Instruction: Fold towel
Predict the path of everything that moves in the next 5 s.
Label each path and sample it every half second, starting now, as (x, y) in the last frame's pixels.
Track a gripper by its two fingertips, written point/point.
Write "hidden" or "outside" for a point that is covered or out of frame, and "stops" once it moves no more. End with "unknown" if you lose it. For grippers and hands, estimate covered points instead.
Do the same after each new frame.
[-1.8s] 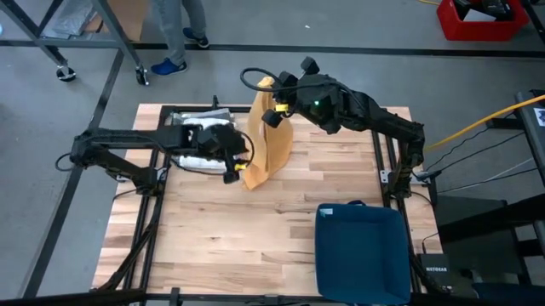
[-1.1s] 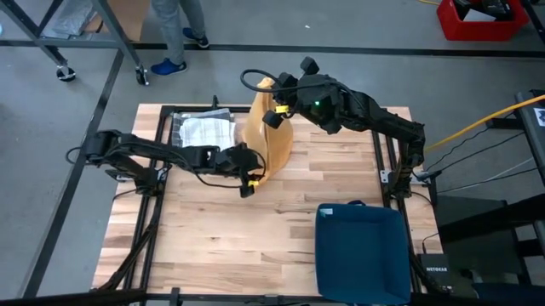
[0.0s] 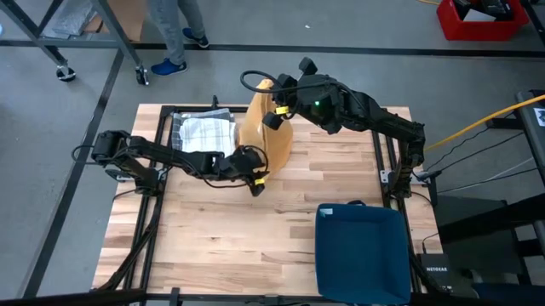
robot's left gripper: (266, 166)/(269, 172) (258, 165)/(262, 171) (263, 160)/(267, 165) (260, 149)/(266, 153) (252, 153)/(258, 158) (249, 162)/(255, 167) (251, 170)/(255, 169) (254, 166)/(258, 164) (263, 161)/(265, 160) (263, 159)/(266, 159) (265, 164)/(266, 164)

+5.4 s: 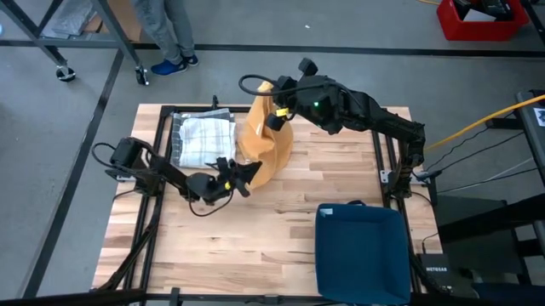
orange towel: (266, 137) (263, 132) (251, 109) (255, 86) (271, 84) (272, 87) (268, 89) (267, 86) (267, 78) (270, 73) (274, 71)
robot's left gripper: (262, 164)/(262, 164) (233, 135)/(233, 135) (186, 98)/(186, 98) (179, 52)/(179, 52) (191, 14)/(191, 14) (194, 2)/(194, 2) (196, 15)/(196, 15) outside outside outside (198, 0)/(198, 0)
robot's right gripper: (268, 81)/(268, 81) (276, 77)/(276, 77) (284, 57)/(284, 56) (315, 25)/(315, 25) outside (346, 10)/(347, 10) (334, 36)/(334, 36) (345, 14)/(346, 14) (344, 1)/(344, 1) outside (352, 11)/(352, 11)

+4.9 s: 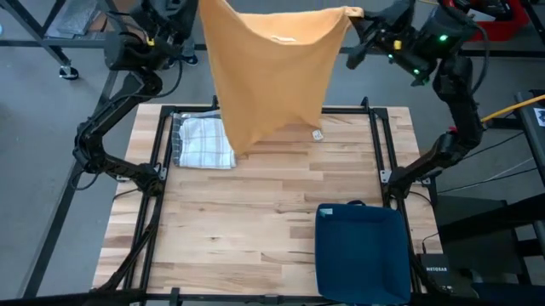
orange towel: (272, 70) (282, 78) (290, 85) (292, 82) (295, 80) (295, 85) (283, 120) (271, 147) (264, 168) (260, 187) (251, 210)
robot's left gripper: outside (204, 7)/(204, 7) outside outside outside (247, 22)/(247, 22) (216, 85)/(216, 85) (188, 113)/(188, 113) (178, 153)/(178, 153) (180, 193)/(180, 193) (153, 239)/(153, 239)
robot's right gripper: (347, 8)/(348, 7) (382, 16)/(383, 15) (370, 3)/(371, 3) outside outside (358, 49)/(358, 48) (340, 92)/(340, 92) (317, 139)/(317, 139) (303, 190)/(303, 189) (295, 234)/(295, 233) (279, 289)/(279, 289)

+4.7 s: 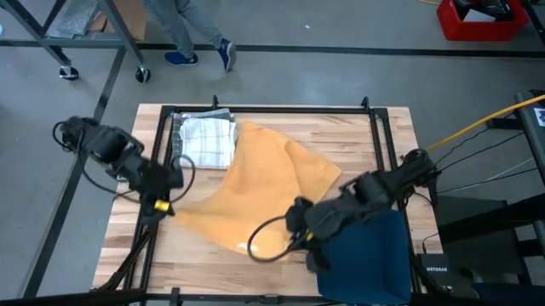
orange towel: (260, 194) (245, 220) (234, 235) (231, 242) (244, 235) (252, 229) (258, 222) (258, 212) (254, 199) (255, 194) (261, 188)
robot's left gripper: (173, 212)/(173, 212) (140, 249)/(140, 249) (101, 263)/(101, 263) (82, 263)/(82, 263) (136, 245)/(136, 245) (161, 230)/(161, 230) (182, 208)/(182, 208) (194, 169)/(194, 169) (192, 138)/(192, 138) (192, 131)/(192, 131) (193, 125)/(193, 125)
robot's right gripper: (288, 251)/(288, 250) outside outside outside outside (279, 290)/(279, 289) (295, 269)/(295, 268) (305, 227)/(305, 226) (297, 195)/(297, 195) (299, 191)/(299, 191) (308, 180)/(308, 180)

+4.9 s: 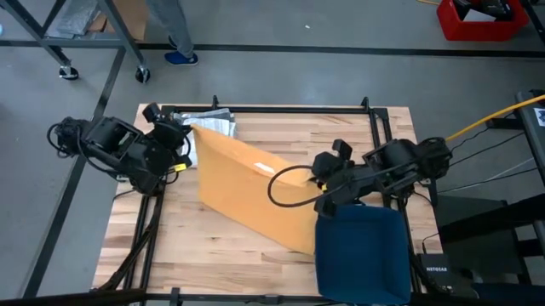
orange towel: (258, 189) (271, 186) (277, 187) (275, 190) (278, 183) (282, 178) (283, 178) (280, 185) (274, 192) (270, 194) (271, 195)
robot's left gripper: (191, 126)/(191, 126) (207, 125)/(207, 125) (216, 131)/(216, 131) (216, 131)/(216, 131) (224, 121)/(224, 121) (232, 115)/(232, 115) (231, 113)/(231, 113) (236, 129)/(236, 129) (212, 156)/(212, 156) (203, 170)/(203, 170) (201, 172)/(201, 173)
robot's right gripper: (308, 180)/(308, 179) (316, 174)/(316, 174) (325, 169)/(325, 168) (322, 184)/(322, 184) (334, 174)/(334, 173) (345, 170)/(345, 170) (349, 158)/(349, 158) (340, 170)/(340, 170) (334, 190)/(334, 190) (321, 215)/(321, 215) (321, 219)/(322, 217)

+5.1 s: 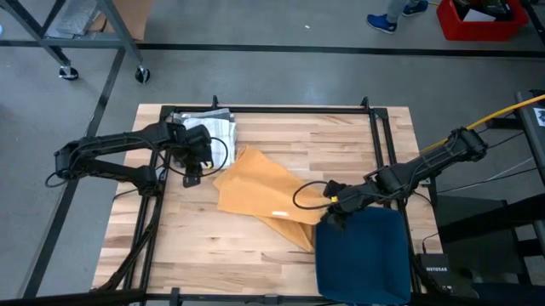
robot's left gripper: (202, 171)/(202, 174) (223, 165)/(223, 170) (229, 178)/(228, 182) (230, 176)/(230, 183) (234, 178)/(234, 185) (238, 179)/(238, 186) stops
robot's right gripper: (321, 221)/(322, 217) (315, 224)/(317, 219) (316, 229)/(317, 225) (316, 230)/(318, 226) (314, 234)/(317, 231) (311, 231)/(314, 227) (311, 231)/(314, 227) (312, 236)/(315, 233) (307, 235)/(310, 232) (305, 233)/(308, 230) (304, 226)/(307, 223)

